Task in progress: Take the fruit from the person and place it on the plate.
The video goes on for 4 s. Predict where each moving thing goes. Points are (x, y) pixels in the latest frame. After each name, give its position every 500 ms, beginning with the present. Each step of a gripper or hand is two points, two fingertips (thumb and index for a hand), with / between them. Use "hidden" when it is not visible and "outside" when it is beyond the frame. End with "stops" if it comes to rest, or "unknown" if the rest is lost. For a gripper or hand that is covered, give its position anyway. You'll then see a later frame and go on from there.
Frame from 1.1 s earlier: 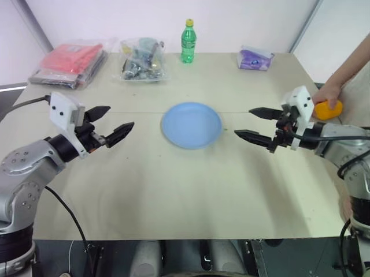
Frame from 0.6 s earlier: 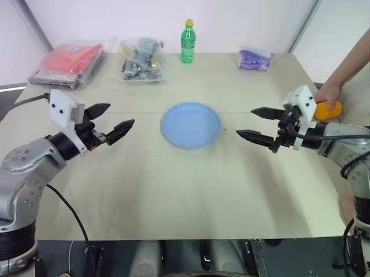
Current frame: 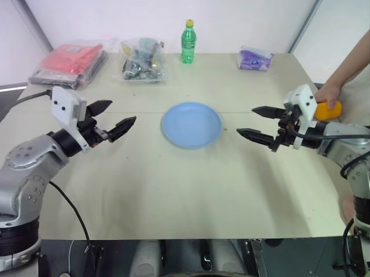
yellow-orange toy fruit: (327, 110) (242, 71) (172, 44) (163, 45) (164, 42) (164, 41) (167, 48) (181, 87) (191, 117)
left gripper: (112, 101)/(136, 117) (114, 101)/(138, 116) (114, 87)/(141, 104) (120, 55)/(150, 77) (134, 34)/(163, 59) (145, 32)/(170, 54) (157, 44)/(175, 59) (173, 84)/(187, 96) (185, 111)/(197, 123)
right gripper: (251, 110)/(236, 130) (251, 110)/(236, 130) (249, 103)/(234, 122) (242, 94)/(227, 111) (237, 96)/(222, 113) (238, 98)/(221, 114) (238, 100)/(222, 116) (239, 110)/(222, 128) (239, 126)/(220, 146)
person's hand: (331, 109)/(313, 104) (242, 65)/(234, 65) (168, 34)/(169, 37) (159, 37)/(161, 38) (160, 35)/(163, 35) (159, 33)/(162, 34) (179, 44)/(182, 44) (266, 94)/(264, 89) (288, 105)/(281, 99)

